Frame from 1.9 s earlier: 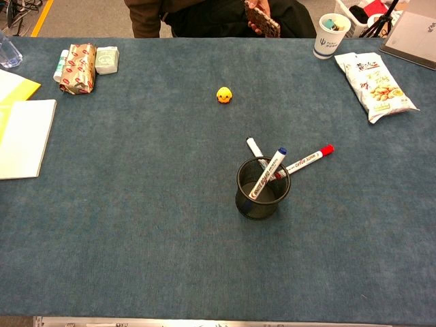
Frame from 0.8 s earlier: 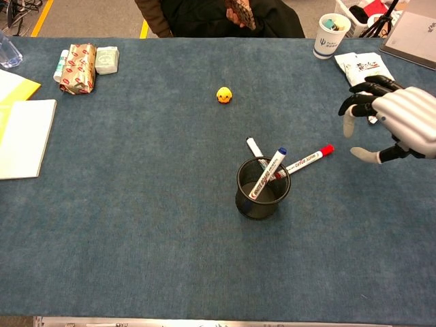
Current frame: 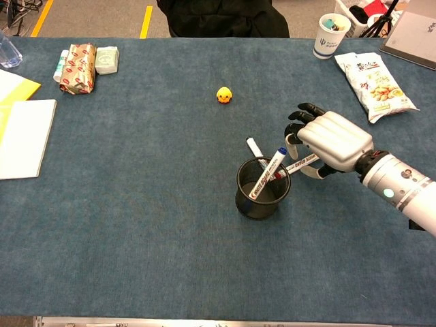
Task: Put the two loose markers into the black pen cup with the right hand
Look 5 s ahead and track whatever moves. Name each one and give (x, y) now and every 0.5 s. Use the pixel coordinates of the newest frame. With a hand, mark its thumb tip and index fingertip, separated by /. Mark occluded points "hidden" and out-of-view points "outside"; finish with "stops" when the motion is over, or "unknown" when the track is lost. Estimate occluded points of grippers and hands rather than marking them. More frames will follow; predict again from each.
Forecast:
red-capped whiteboard marker: (302, 163) (302, 163) (305, 164) (310, 151) (282, 119) (261, 153) (256, 187) (258, 194) stops
blue-capped whiteboard marker: (268, 174) (268, 174) (268, 174) (268, 174) (268, 174) (268, 174) (272, 177) (275, 179) stops
right robot hand: (302, 169)/(295, 158) (293, 173)/(287, 163) (292, 176)/(287, 167) (292, 161)/(289, 151) (272, 127)/(272, 111) (253, 161)/(251, 145) (250, 176)/(225, 118) (291, 137)/(267, 82) (320, 122)/(298, 85) (307, 144)/(281, 119) (285, 168)/(256, 148)

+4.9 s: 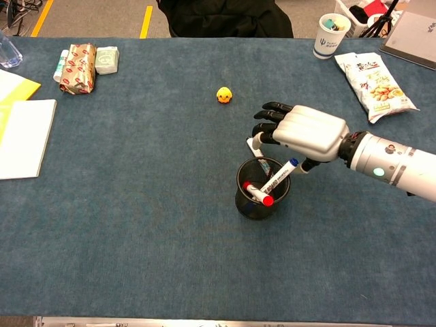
black-capped whiteboard marker: (264, 163) (268, 163) (285, 159) (292, 157) (292, 158) (288, 157) (293, 155) (297, 142) (288, 136) (273, 153) (258, 181)
right robot hand: (285, 168)/(255, 148) (284, 168)/(258, 151) (292, 162)/(274, 149) (321, 162)/(296, 145) (314, 171)/(286, 151) (303, 170)/(278, 153) (297, 168)/(282, 157) (296, 154)/(289, 146) (289, 145)/(281, 134) (274, 161)/(267, 147) (268, 178)/(249, 127)

